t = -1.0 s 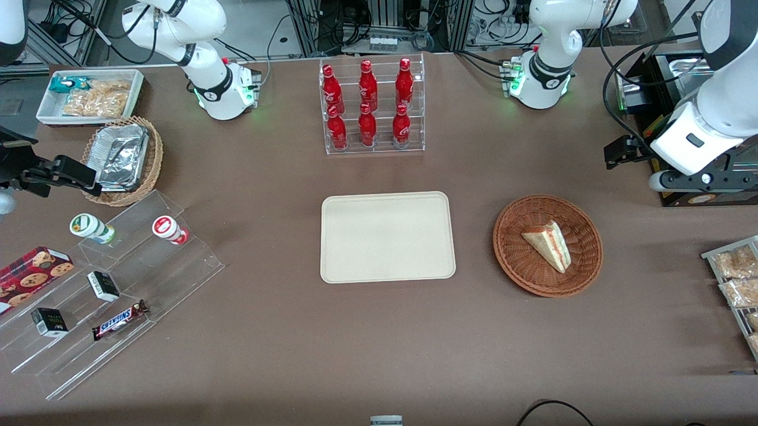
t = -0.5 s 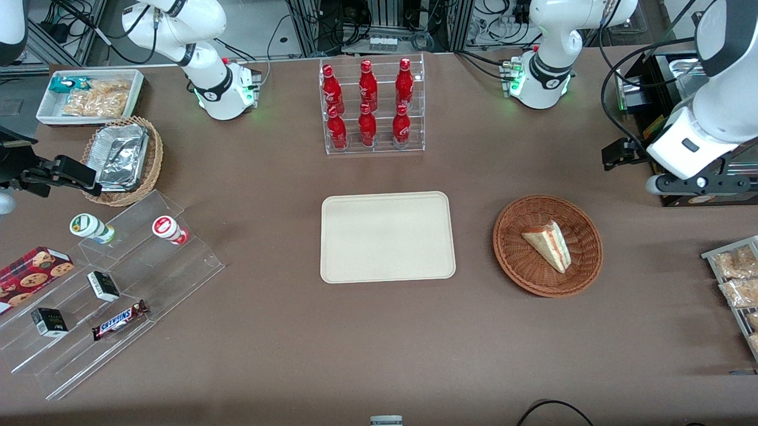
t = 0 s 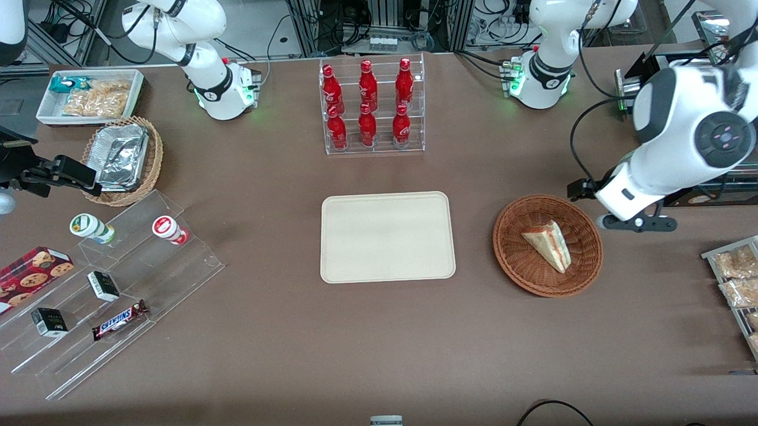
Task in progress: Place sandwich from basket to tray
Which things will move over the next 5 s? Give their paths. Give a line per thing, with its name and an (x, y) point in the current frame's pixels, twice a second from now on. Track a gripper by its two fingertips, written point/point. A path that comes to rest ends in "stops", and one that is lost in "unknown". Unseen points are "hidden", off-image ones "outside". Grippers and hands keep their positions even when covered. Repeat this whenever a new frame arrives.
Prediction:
triangular sandwich: (548, 245) (548, 245) (548, 245) (548, 245) (548, 245) (551, 244) (548, 243) (506, 246) (445, 243) (402, 237) (399, 237)
gripper: (574, 198)/(615, 199) (549, 215)/(584, 216) (548, 224)/(578, 214) (543, 240)/(565, 219) (541, 243)/(559, 220) (540, 240)/(550, 227) (553, 232)/(557, 228) (504, 229)/(509, 227) (437, 227)/(442, 225) (394, 218)/(399, 217) (393, 220)/(398, 219)

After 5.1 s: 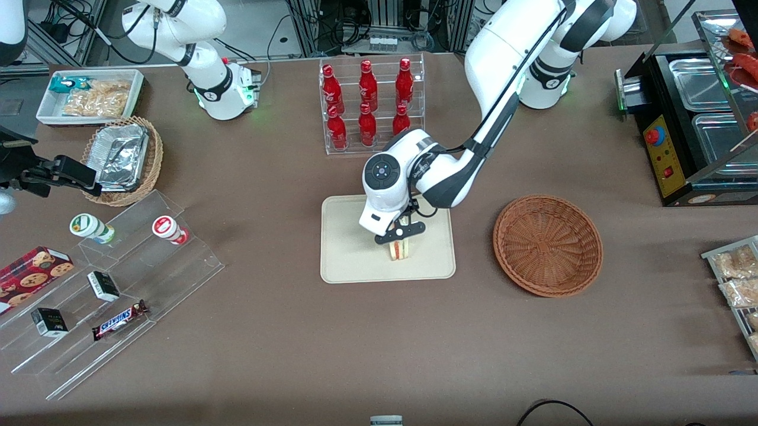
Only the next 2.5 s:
gripper: (392, 221)/(399, 219) (380, 228)/(405, 220) (416, 237)/(449, 224) (486, 244)/(521, 231) (544, 215)/(584, 208) (596, 170)/(641, 170)

